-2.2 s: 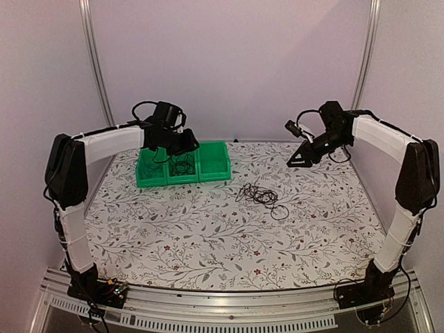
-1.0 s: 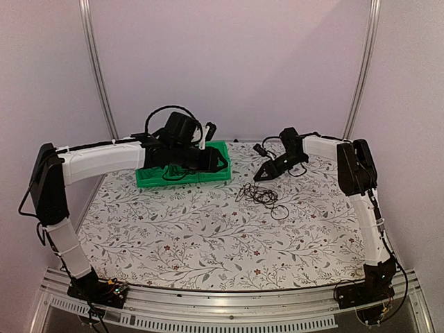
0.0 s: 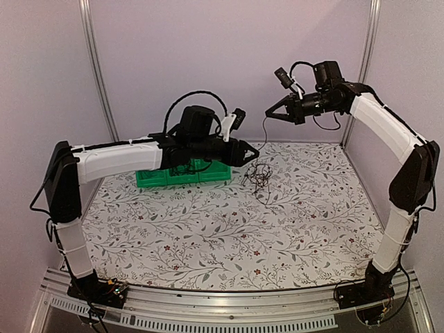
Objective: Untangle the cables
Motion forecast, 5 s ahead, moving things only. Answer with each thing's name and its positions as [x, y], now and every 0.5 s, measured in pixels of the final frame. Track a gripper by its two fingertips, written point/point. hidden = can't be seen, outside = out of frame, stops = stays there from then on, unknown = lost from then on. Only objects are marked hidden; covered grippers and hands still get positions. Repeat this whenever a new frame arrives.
thin dark cable: [259, 171] [257, 184] [256, 178] [253, 175] [257, 112] [239, 99] [223, 88] [207, 113] [210, 144] [213, 158] [214, 165]
thin dark cable: [259, 178] [258, 198] [259, 196] [253, 202] [257, 200] [262, 199] [265, 201] stops
thin dark cable: [260, 180] [260, 200] [261, 200] [255, 203] [258, 203] [263, 203] [266, 204] stops
robot's left gripper: [248, 151]/[258, 155] [267, 147]/[269, 148] [262, 137]/[262, 137] [263, 121]/[263, 121] [252, 30]/[252, 30] [233, 17]/[233, 17] [230, 55]/[230, 55] [213, 75]/[213, 75] [214, 121]/[214, 121] [215, 147]/[215, 147] [216, 160]/[221, 157]
robot's right gripper: [266, 115]/[266, 115] [265, 119]/[265, 119] [268, 163]/[270, 151] [255, 183]/[256, 179] [260, 195]/[261, 195] [271, 192]/[275, 192] [275, 193]/[279, 192] [276, 196]/[280, 195] stops

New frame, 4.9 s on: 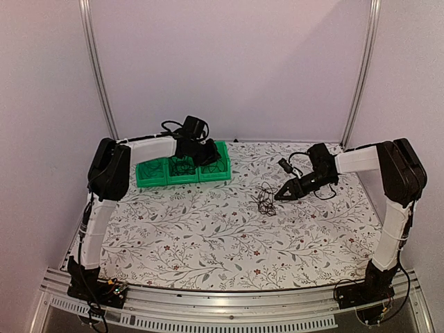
thin dark cable: [266, 201] [266, 201] [266, 201] [266, 201] [265, 201] [264, 200] [264, 200] [264, 200] [266, 199] [275, 184] [262, 174]
thin dark cable: [266, 205] [266, 205] [266, 205] [266, 205] [266, 205] [266, 205] [266, 205] [266, 205] [266, 205] [274, 194] [257, 187]
robot's left gripper: [217, 160]/[220, 157] [212, 135]/[218, 130] [230, 134]/[237, 132] [238, 161]/[246, 163] [235, 163]/[243, 166] [247, 157]/[255, 160] [254, 167]/[263, 168] [238, 168]/[247, 167] [239, 161]/[248, 160] [265, 157]/[272, 162] [278, 144]/[283, 148]
robot's right gripper: [276, 198]/[280, 196] [280, 183]/[285, 182] [282, 186]/[288, 184] [280, 187]/[284, 186] [274, 191]/[277, 189] [273, 177]/[273, 176] [278, 184]/[282, 180] [271, 203]/[275, 196] [275, 195]/[275, 195] [273, 151]/[273, 150] [269, 130]/[269, 130]

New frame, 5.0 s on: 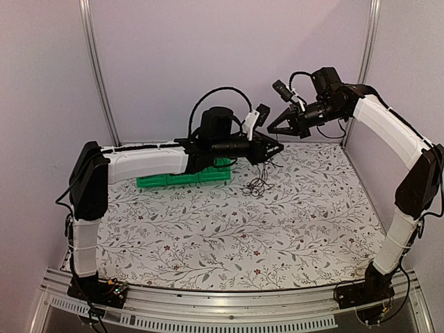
thin dark cable: [262, 174] [270, 177] [263, 156] [260, 153] [268, 136] [268, 129] [267, 133] [273, 131] [251, 127] [197, 126] [172, 130]
thin dark cable: [257, 187] [269, 194] [261, 174] [250, 180] [262, 172] [265, 162] [265, 168] [277, 178] [266, 190] [225, 208] [149, 240]
robot's left gripper: [278, 144]/[283, 148] [276, 147]/[276, 147] [273, 123]/[273, 123] [278, 93]/[278, 93] [274, 55]/[274, 55] [274, 59]/[274, 59] [273, 54]/[273, 54] [267, 36]/[267, 36] [249, 10]/[249, 10] outside outside
robot's right gripper: [269, 130]/[269, 130] [287, 136]/[289, 131] [272, 152]/[273, 142] [264, 148]/[265, 147] [282, 174]/[284, 175] [281, 143]/[282, 139] [266, 143]/[267, 141] [285, 174]/[287, 174] [288, 175]/[293, 176] [295, 180]/[301, 182] [285, 165]/[291, 164]

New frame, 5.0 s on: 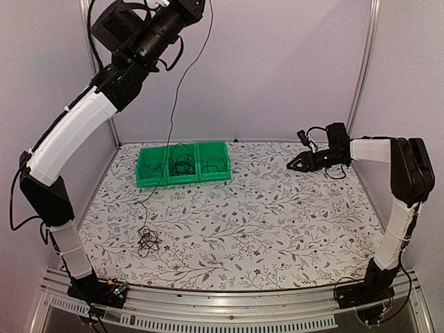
thin dark cable: [171, 130] [185, 130] [193, 131] [204, 134] [223, 165] [241, 172] [244, 172] [249, 170] [243, 169] [234, 163] [232, 162]
thin dark cable: [148, 241] [158, 229] [158, 229] [158, 229] [183, 221] [218, 211] [222, 210] [222, 210] [223, 207] [226, 202] [226, 201]
robot's left gripper: outside outside outside [239, 7]/[239, 7] [191, 116]/[204, 111] [233, 132]/[247, 139] [247, 146]/[254, 151] [253, 152]/[255, 154] [249, 137]/[249, 137] [240, 119]/[240, 119] [237, 121]/[237, 121]
robot's right gripper: [287, 167]/[293, 167] [252, 137]/[250, 129] [226, 139]/[219, 133] [209, 142]/[208, 142] [250, 121]/[250, 121] [262, 126]/[262, 127] [262, 127]/[262, 127] [263, 126]/[263, 126] [260, 143]/[263, 142] [248, 177]/[250, 169] [232, 205]/[235, 193]

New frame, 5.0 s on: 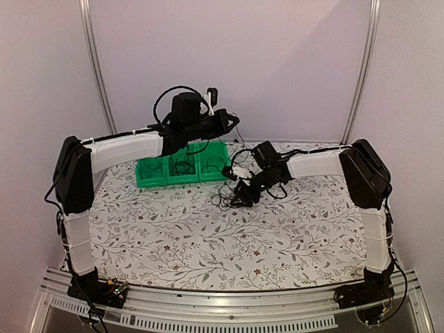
thin dark cable: [232, 162] [232, 104] [218, 74] [218, 90] [215, 107] [218, 122] [216, 142] [214, 149] [213, 156] [214, 160] [214, 163]
thin dark cable: [226, 201] [246, 199] [274, 198] stops
robot's left gripper: [237, 120]/[237, 120] [229, 43]/[229, 43] [211, 16]/[211, 16] [216, 37]/[216, 37] [215, 52]/[215, 52] [215, 76]/[215, 76] [218, 103]/[218, 103] [215, 128]/[215, 128] [201, 129]/[201, 129] [220, 136]/[220, 136] [223, 147]/[223, 147]
robot's right gripper: [231, 205]/[235, 193] [246, 205]/[247, 204] [275, 202]/[275, 201] [276, 203]/[276, 202] stops

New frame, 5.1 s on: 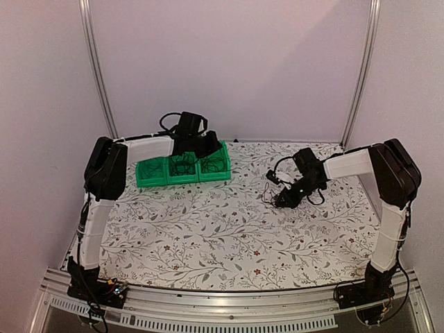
thin dark cable: [275, 199] [275, 199] [275, 192] [274, 176] [274, 160] [271, 151] [267, 147] [272, 129] [281, 107] [293, 123] [281, 136]
robot's left gripper: [221, 147]/[221, 147] [215, 140]/[219, 138] [209, 126]/[217, 124] [216, 131]/[227, 129] [251, 143]/[264, 146] [267, 151]/[271, 151] [264, 161]/[266, 161] [253, 171]/[254, 171] [230, 191]/[237, 190] [215, 181]/[225, 180] [185, 164]/[195, 160]
robot's right gripper: [277, 205]/[278, 203] [280, 195]/[285, 190] [270, 185]/[274, 180] [261, 181]/[261, 180] [270, 137]/[270, 136] [273, 129]/[273, 129] [280, 88]/[280, 88] [288, 71]/[288, 71] [300, 37]/[300, 37] [292, 53]/[292, 53] [287, 69]/[287, 69]

